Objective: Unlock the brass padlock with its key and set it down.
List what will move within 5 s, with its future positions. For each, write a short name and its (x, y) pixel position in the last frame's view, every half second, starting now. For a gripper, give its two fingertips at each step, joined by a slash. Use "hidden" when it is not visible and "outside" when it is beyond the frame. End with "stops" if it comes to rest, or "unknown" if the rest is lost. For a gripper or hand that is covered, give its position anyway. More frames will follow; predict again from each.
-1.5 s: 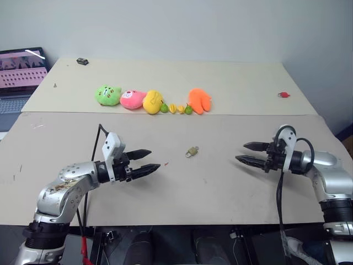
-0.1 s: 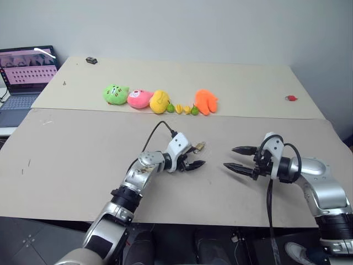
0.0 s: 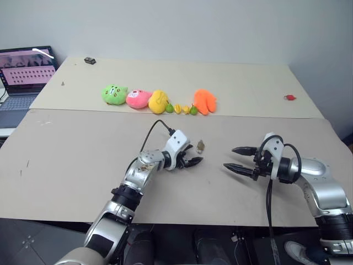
brass padlock: (201, 147) (201, 147) (202, 147) (202, 147) (199, 149) (200, 158) (185, 154) (177, 155) (177, 162) (178, 162) (180, 160)
small silver key: (201, 141) (203, 142) (204, 143) (205, 143) (203, 146) (206, 155) (192, 151) (185, 152) (185, 160) (186, 160) (188, 158)
left gripper: (193, 146)/(203, 158) (196, 145)/(207, 156) (199, 144)/(210, 155) (201, 144)/(211, 153) (200, 147)/(204, 152) (200, 156)/(202, 162) (185, 152)/(186, 157) (178, 153)/(178, 158) (178, 160)/(178, 165) (179, 160)/(179, 165) (180, 158)/(180, 163)
right gripper: (232, 150)/(223, 165) (231, 151)/(223, 165) (230, 151)/(222, 165) (230, 151)/(222, 165) (231, 149)/(222, 163) (231, 148)/(222, 161) (217, 144)/(211, 162) (204, 143)/(201, 159) (198, 150)/(197, 159) (195, 159)/(195, 168) (194, 154)/(194, 163)

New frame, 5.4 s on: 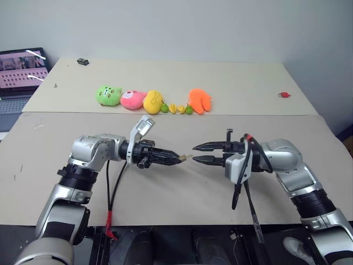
right gripper: (192, 149)/(192, 158) (191, 152)/(191, 156) (189, 151)/(189, 155) (188, 147)/(187, 153) (186, 143)/(185, 152) (189, 146)/(189, 156) (179, 154)/(179, 166) (178, 155)/(179, 166) (181, 153)/(183, 164) (179, 155)/(181, 164) (178, 156)/(180, 163)

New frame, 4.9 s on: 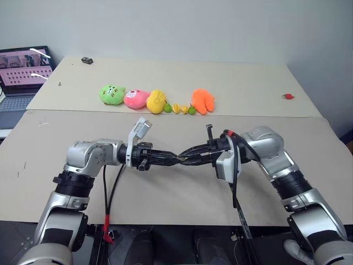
brass padlock: (180, 159) (182, 160) (182, 160) (184, 150) (185, 146) (185, 145) (187, 139) (188, 135) (186, 131) (183, 131) (183, 139)
small silver key: (188, 158) (189, 159) (191, 159) (194, 149) (195, 145) (195, 145) (197, 138) (198, 134) (198, 130) (196, 130) (195, 139)
left gripper: (180, 157)/(180, 162) (181, 157)/(181, 163) (172, 155)/(175, 162) (176, 144)/(177, 147) (182, 138)/(183, 140) (186, 138)/(186, 139) (185, 136)/(185, 138) (184, 133)/(184, 135) (183, 130)/(183, 131) (180, 124)/(180, 126) (180, 123)/(180, 124)
right gripper: (178, 156)/(180, 163) (179, 157)/(181, 164) (184, 156)/(185, 163) (186, 146)/(187, 153) (188, 142)/(188, 149) (188, 142)/(189, 148) (189, 135)/(190, 142) (191, 131)/(191, 138) (190, 126)/(190, 134) (187, 126)/(186, 133) (186, 135)/(186, 142)

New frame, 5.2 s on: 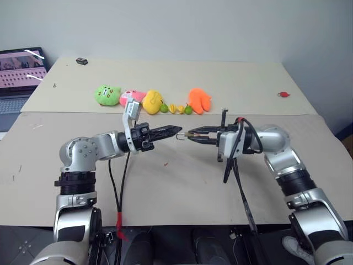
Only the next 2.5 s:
brass padlock: (185, 135) (182, 130) (180, 147) (176, 157) (175, 176) (179, 178)
small silver key: (197, 135) (194, 130) (191, 147) (185, 157) (183, 175) (188, 176)
left gripper: (182, 128)/(182, 129) (177, 132)/(177, 134) (172, 121)/(172, 123) (150, 136)/(150, 138) (152, 149)/(152, 151) (149, 151)/(149, 153)
right gripper: (188, 131)/(188, 138) (185, 126)/(184, 134) (183, 144)/(182, 151) (178, 154)/(178, 160) (182, 172)/(184, 181) (193, 172)/(196, 187)

